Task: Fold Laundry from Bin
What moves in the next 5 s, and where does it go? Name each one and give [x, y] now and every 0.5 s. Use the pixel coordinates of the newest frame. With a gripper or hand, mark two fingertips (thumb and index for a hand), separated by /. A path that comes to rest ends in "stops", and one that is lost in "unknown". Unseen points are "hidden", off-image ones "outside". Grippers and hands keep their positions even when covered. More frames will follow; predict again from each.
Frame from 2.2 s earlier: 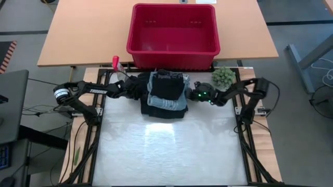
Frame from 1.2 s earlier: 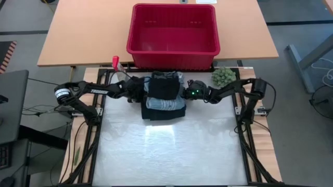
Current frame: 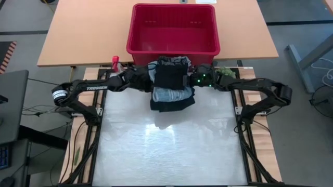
black Puma boxer shorts: [171, 73] [169, 64] [170, 48] [178, 21] [185, 7] [185, 17] [181, 26] [182, 30] stops
light blue shorts: [171, 80] [168, 71] [167, 55] [169, 28] [176, 12] [172, 15] [173, 24] [172, 28] [170, 31] stops
dark folded garment: [172, 88] [170, 80] [168, 65] [166, 39] [169, 19] [166, 23] [166, 30] [165, 32] stops
hand on the left: outside outside outside outside [143, 165]/[132, 157] [151, 144]/[141, 135] [151, 138]/[140, 130] [142, 138]/[127, 129] [146, 162]/[134, 148] [166, 167]/[156, 149] [170, 159]/[159, 146]
hand on the right: outside outside outside outside [189, 166]/[200, 157] [184, 142]/[195, 134] [187, 138]/[198, 130] [189, 138]/[199, 131] [189, 139]/[199, 132] [188, 141]/[198, 133] [186, 143]/[197, 134]
robot's left gripper: [162, 89]/[163, 89] [159, 83]/[160, 83] [156, 63]/[157, 63] [159, 36]/[160, 35] [162, 5]/[163, 5] [165, 21]/[166, 20] [161, 28]/[164, 27] [151, 25]/[156, 25] [155, 17]/[160, 21] [176, 27]/[181, 35] [173, 32]/[178, 38]
robot's right gripper: [175, 81]/[177, 81] [173, 75]/[174, 75] [174, 57]/[175, 57] [170, 33]/[172, 33] [176, 5]/[177, 5] [174, 22]/[176, 23] [178, 31]/[180, 32] [179, 33]/[182, 34] [180, 35]/[183, 36] [180, 35]/[182, 36] [176, 36]/[179, 36]

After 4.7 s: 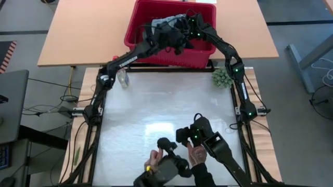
black Puma boxer shorts: [181, 31] [181, 30] [176, 24] [172, 26] [169, 29] [168, 31] [168, 32] [169, 30] stops
hand on the left: [171, 163]/[161, 149] [170, 157]/[158, 144] [164, 150]/[152, 139] [156, 146]/[145, 137] [150, 144]/[139, 136] [150, 145]/[139, 136] [152, 148]/[138, 138] [140, 159]/[125, 151] [143, 172]/[130, 159] outside outside
hand on the right: [187, 142]/[198, 133] [186, 144]/[197, 135] [186, 140]/[199, 132] [190, 140]/[203, 132] [192, 144]/[204, 135] [186, 157]/[194, 146] [182, 155]/[189, 144] [182, 138]/[190, 130] [189, 140]/[200, 131] [185, 139]/[195, 131] [181, 138]/[190, 130]
robot's left gripper: [177, 30]/[182, 38] [173, 31]/[177, 36] [171, 25]/[171, 25] [160, 23]/[160, 23] [158, 28]/[158, 28] [156, 30]/[156, 30] [157, 30]/[158, 30] [147, 17]/[152, 19] [153, 31]/[156, 33] [146, 39]/[149, 41] [141, 57]/[144, 59]
robot's right gripper: [178, 36]/[181, 36] [176, 36]/[179, 36] [177, 24]/[181, 25] [176, 23]/[178, 23] [181, 24]/[183, 24] [171, 42]/[172, 41] [167, 39]/[168, 38] [174, 24]/[175, 23] [176, 16]/[177, 16] [161, 36]/[161, 36] [169, 26]/[169, 26]

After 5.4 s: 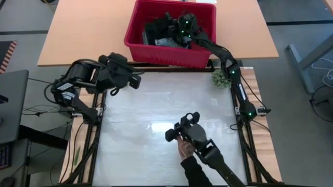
hand on the left: outside outside outside outside outside outside outside outside outside [12, 184]/[12, 179] [22, 183]/[19, 177]
hand on the right: [178, 137]/[187, 130] [206, 174]/[215, 164] outside outside outside outside outside outside outside outside outside
robot's left gripper: [130, 63]/[133, 65] [129, 76]/[132, 79] [149, 99]/[149, 99] [137, 89]/[137, 89] [130, 95]/[130, 95] [127, 103]/[127, 103] [131, 102]/[131, 102] stops
robot's right gripper: [172, 24]/[172, 24] [183, 21]/[183, 21] [200, 70]/[201, 70] [196, 98]/[196, 98] [191, 111]/[191, 111] [199, 105]/[199, 105] [200, 100]/[200, 99] [200, 103]/[200, 102] [201, 106]/[201, 105] stops

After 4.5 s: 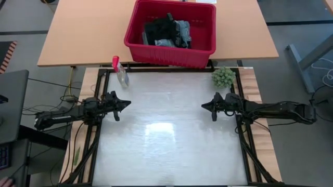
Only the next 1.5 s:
hand on the left: [12, 184]/[12, 179] [22, 183]/[19, 177] [15, 185]/[11, 182] [15, 185]/[11, 183]

